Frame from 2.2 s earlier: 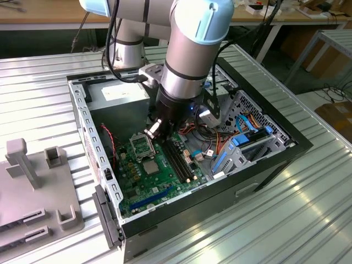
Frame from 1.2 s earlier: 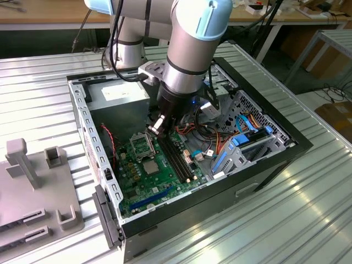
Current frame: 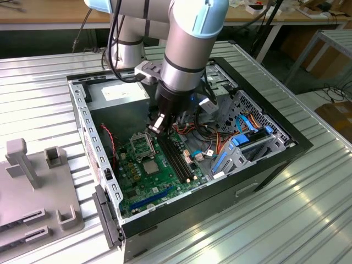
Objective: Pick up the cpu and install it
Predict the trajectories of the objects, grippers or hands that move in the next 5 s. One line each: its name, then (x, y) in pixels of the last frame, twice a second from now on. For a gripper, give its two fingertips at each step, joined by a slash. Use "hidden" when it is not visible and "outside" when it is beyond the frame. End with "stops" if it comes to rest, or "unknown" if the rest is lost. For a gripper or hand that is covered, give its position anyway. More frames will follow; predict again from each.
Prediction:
gripper: (162, 138)/(161, 138) (161, 137)/(161, 138) (161, 137)/(161, 138) (161, 137)/(160, 138) (160, 137)/(160, 138) (160, 137)/(160, 138) (159, 134)/(158, 135) (158, 132)/(158, 133) stops

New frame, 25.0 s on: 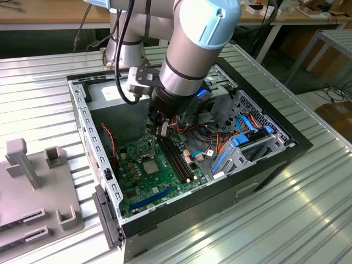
metal CPU socket load plate: (145, 148) (145, 148) (145, 149) (145, 149) (146, 150) (147, 154) (148, 158) (149, 163) (151, 167) stops
gripper: (155, 132)/(155, 133) (156, 133)/(156, 134) (156, 134)/(156, 135) (157, 136)/(157, 137) (158, 137)/(158, 138) (158, 138)/(158, 139) (159, 139)/(159, 140) stops

